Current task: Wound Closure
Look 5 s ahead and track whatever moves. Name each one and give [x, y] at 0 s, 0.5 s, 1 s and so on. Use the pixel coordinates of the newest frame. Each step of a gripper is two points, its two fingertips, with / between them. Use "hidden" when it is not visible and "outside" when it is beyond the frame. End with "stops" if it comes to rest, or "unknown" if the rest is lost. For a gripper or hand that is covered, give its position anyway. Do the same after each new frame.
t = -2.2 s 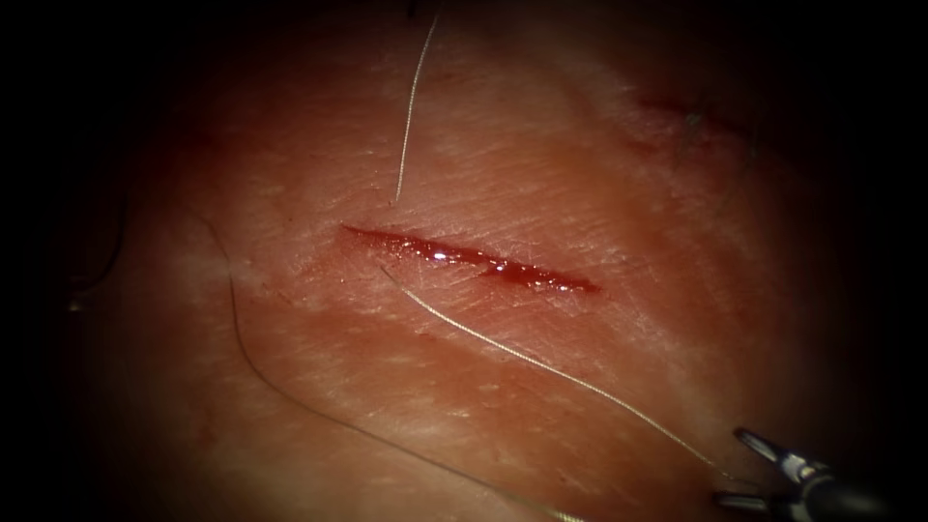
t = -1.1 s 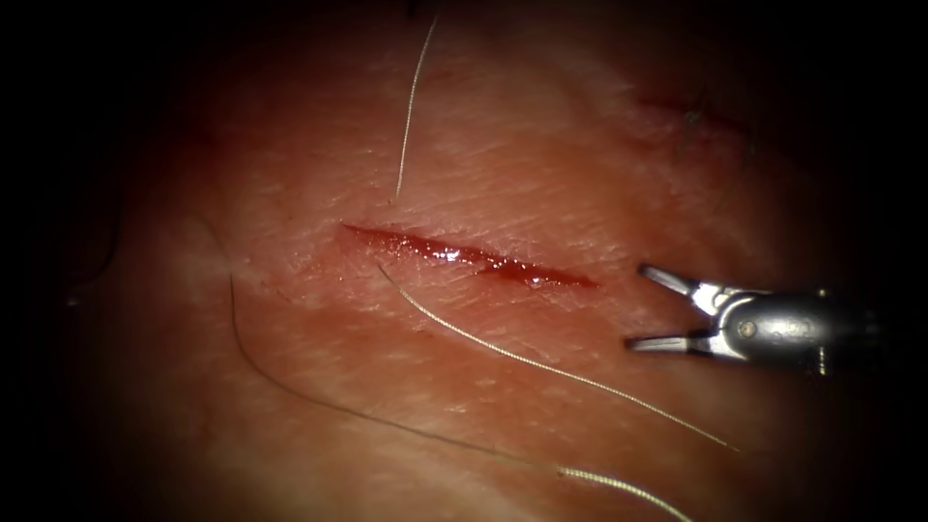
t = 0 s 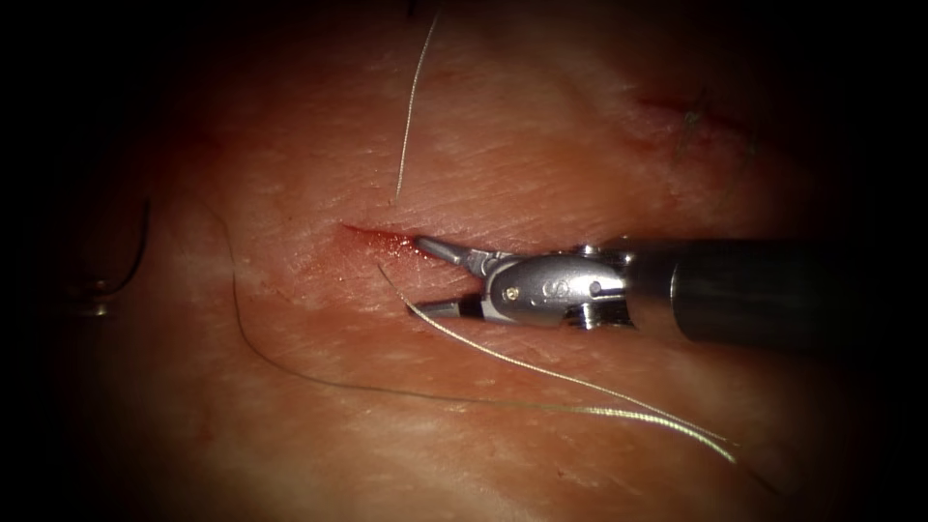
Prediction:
curved suture needle: [135, 262] [135, 263] [133, 276] [139, 311] [150, 338] [147, 348] [144, 371] [141, 393] [136, 404] [171, 430] [174, 431]
thin suture thread: [461, 336] [463, 325] [471, 322] [483, 336] [487, 350] [488, 356] [484, 362] [479, 367] [478, 368] [482, 371] [487, 370]
left gripper: [115, 287]/[113, 299] [115, 288]/[113, 300] [110, 304]/[108, 316] [110, 347]/[108, 359] [117, 379]/[116, 392] [110, 394]/[109, 406] [101, 417]/[101, 429] [93, 440]/[93, 452] [81, 457]/[81, 468] [122, 481]/[122, 492] [128, 480]/[128, 492]
right gripper: [415, 241]/[406, 310] [395, 273]/[391, 306] [440, 310]/[440, 320] [559, 352]/[557, 362] [639, 389]/[638, 400] [687, 410]/[686, 421] outside outside [729, 167]/[710, 244] [556, 177]/[543, 256] [492, 213]/[483, 273]

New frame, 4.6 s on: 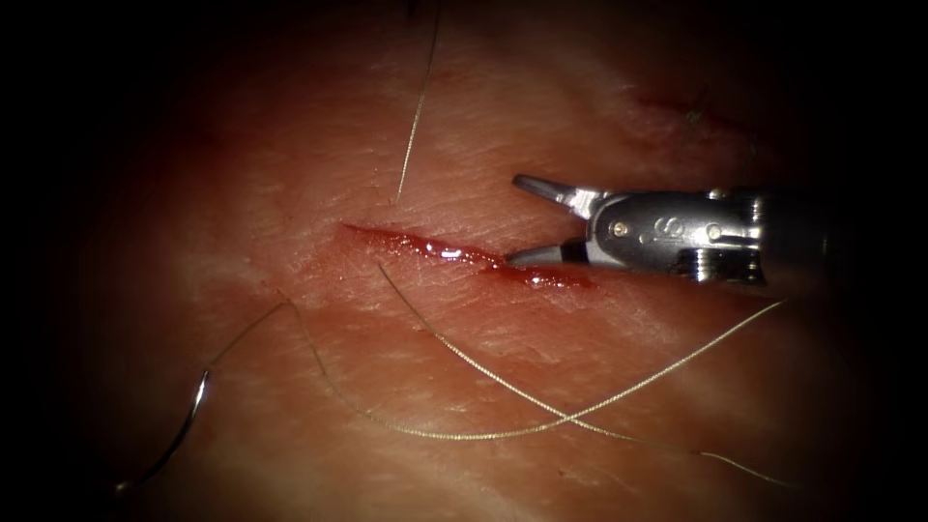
curved suture needle: [180, 436] [173, 430] [166, 423] [160, 417] [158, 417] [151, 415] [137, 412] [123, 409] [131, 429] [137, 451] [116, 473]
thin suture thread: [483, 371] [488, 370] [493, 369] [498, 369] [504, 372] [505, 375] [497, 378] [490, 381] [490, 389] stops
left gripper: [133, 486]/[133, 497] [126, 479]/[126, 491] [119, 472]/[119, 484] [112, 467]/[112, 479] [107, 467]/[107, 479] [101, 466]/[101, 478] [93, 464]/[93, 476] [84, 463]/[84, 474] [97, 483]/[97, 495] [110, 502]/[110, 513] outside
right gripper: [513, 180]/[502, 260] [486, 222]/[478, 277] [459, 264]/[455, 294] [457, 305]/[456, 316] [554, 347]/[551, 357] [630, 368]/[625, 388] [676, 361]/[664, 405] [722, 354]/[703, 422] [741, 243]/[722, 314] [545, 214]/[532, 286] [428, 233]/[418, 302]

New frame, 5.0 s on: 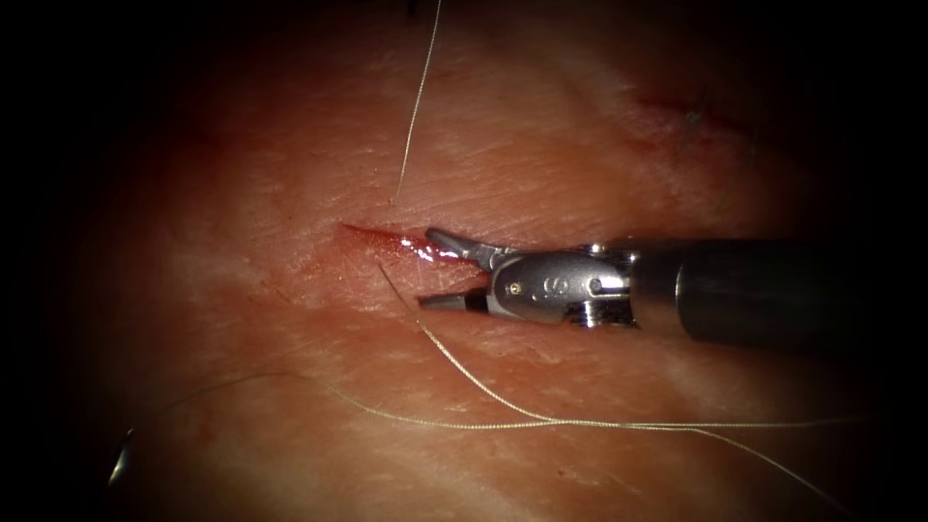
curved suture needle: [116, 473] [128, 481] [138, 463] [143, 446] stops
thin suture thread: [493, 394] [493, 399] [502, 391] [512, 387] [515, 389] [515, 389] [515, 389] [512, 386] [501, 378] [502, 381] [502, 385]
right gripper: [428, 233]/[418, 302] [373, 236]/[365, 304] [374, 278]/[374, 289] [418, 292]/[417, 303] [473, 310]/[472, 322] [499, 324]/[497, 334] [523, 337]/[521, 347] [554, 346]/[552, 357] [587, 352]/[586, 364] [630, 358]/[629, 368] [670, 361]/[668, 371]

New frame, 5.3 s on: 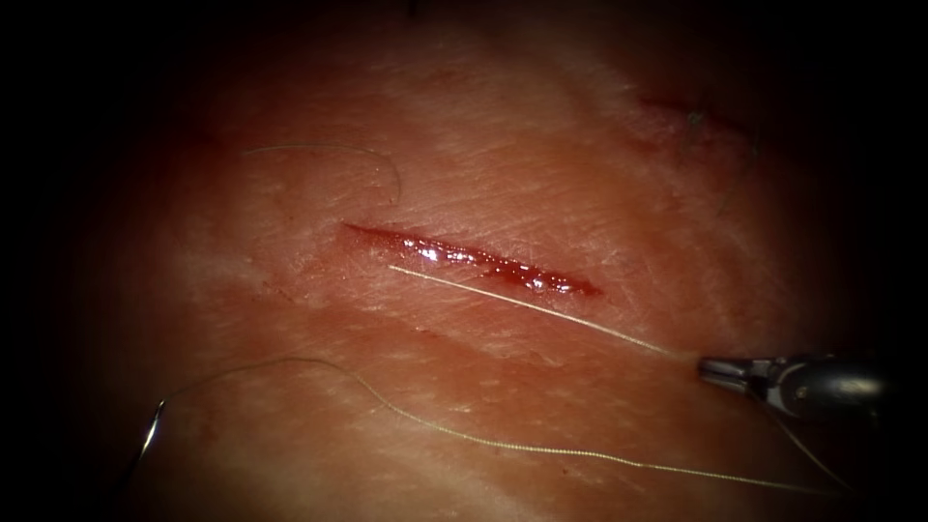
curved suture needle: [145, 448] [120, 441] hidden hidden hidden hidden hidden hidden hidden hidden hidden
thin suture thread: [508, 389] [500, 390] [490, 381] [484, 377] [484, 377] [484, 377] [481, 377] [481, 377] [492, 394] [500, 407] [487, 409]
left gripper: [115, 503]/[115, 515] [90, 499]/[90, 510] outside outside outside outside outside outside outside outside [191, 258]/[184, 445]
right gripper: [700, 364]/[699, 374] [726, 319]/[710, 386] [760, 291]/[740, 358] [751, 296]/[731, 364] [616, 286]/[600, 356] [480, 276]/[468, 348] [412, 254]/[400, 323] [380, 249]/[370, 320] [383, 282]/[378, 319] [387, 307]/[386, 318] [506, 258]/[494, 329]

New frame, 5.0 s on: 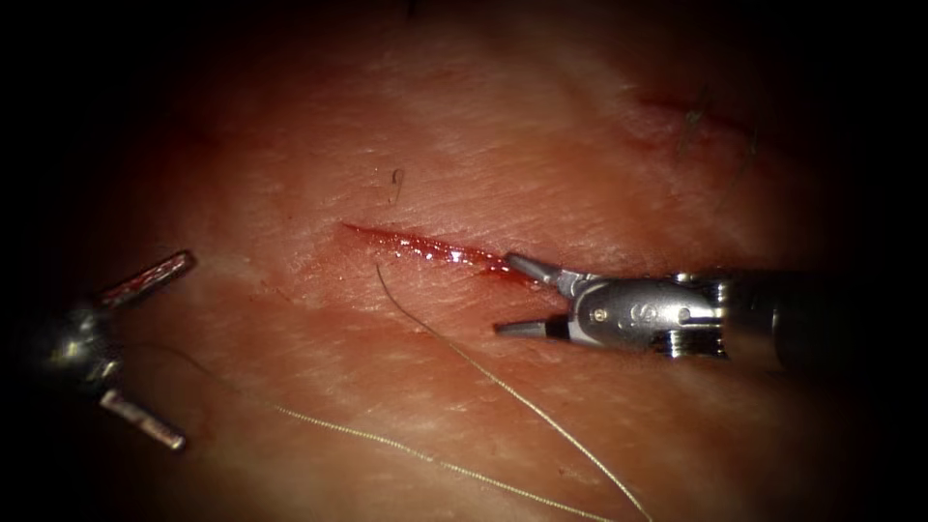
thin suture thread: [487, 409] [487, 409] [487, 409] [476, 414] [419, 443] [402, 443] [399, 438] [399, 438] [386, 438] [370, 438] [370, 433]
left gripper: [191, 258]/[184, 445] [403, 326]/[390, 480] [581, 378]/[563, 505] [581, 411]/[576, 445] [410, 411]/[410, 425] [371, 398]/[371, 412] [373, 390]/[373, 403] [374, 391]/[374, 404] [369, 377]/[369, 452] [362, 359]/[364, 510] [374, 354]/[365, 515]
right gripper: [506, 258]/[494, 329] [563, 262]/[549, 333] [609, 268]/[592, 339] [607, 271]/[590, 341] [514, 256]/[500, 330] [402, 272]/[390, 349] [321, 298]/[314, 360] [287, 326]/[285, 345] [293, 304]/[293, 314] [309, 269]/[309, 280] [315, 248]/[315, 258]

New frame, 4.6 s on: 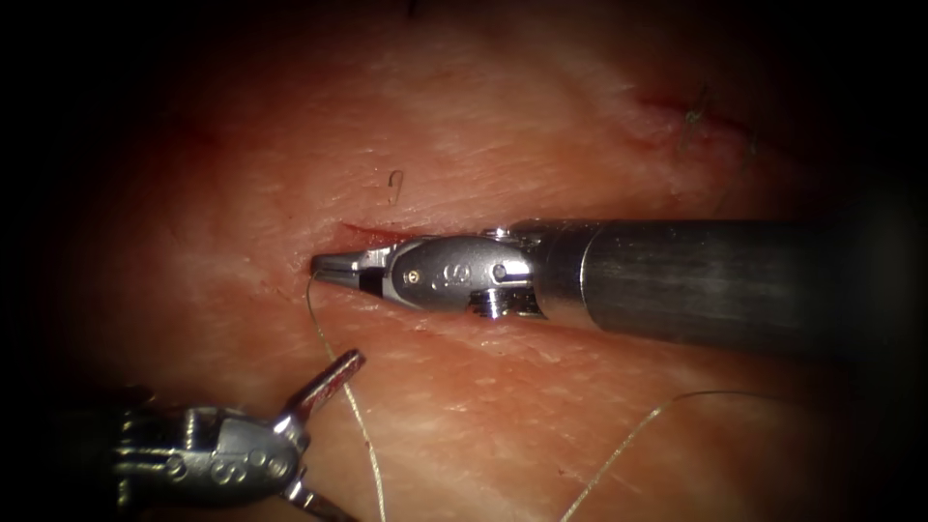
thin suture thread: [367, 438] [371, 432] [373, 429] [369, 436] [352, 418] [339, 413] [328, 395] [318, 372] [317, 377] [318, 391] [319, 399]
left gripper: [361, 355]/[362, 520] [378, 353]/[366, 513] [397, 370]/[381, 511] [427, 438]/[419, 489] [369, 418]/[368, 436] [349, 404]/[349, 420] [331, 393]/[331, 408] [310, 380]/[310, 394] [304, 425]/[304, 435] [302, 486]/[302, 489] [304, 520]/[304, 520]
right gripper: [312, 262]/[312, 273] [316, 244]/[316, 254] [317, 237]/[317, 248] [316, 238]/[316, 249] [334, 280]/[334, 291] [338, 290]/[338, 313] [396, 374]/[392, 398] [468, 478]/[459, 501] [410, 400]/[403, 420] [320, 277]/[316, 291] [258, 194]/[257, 204]

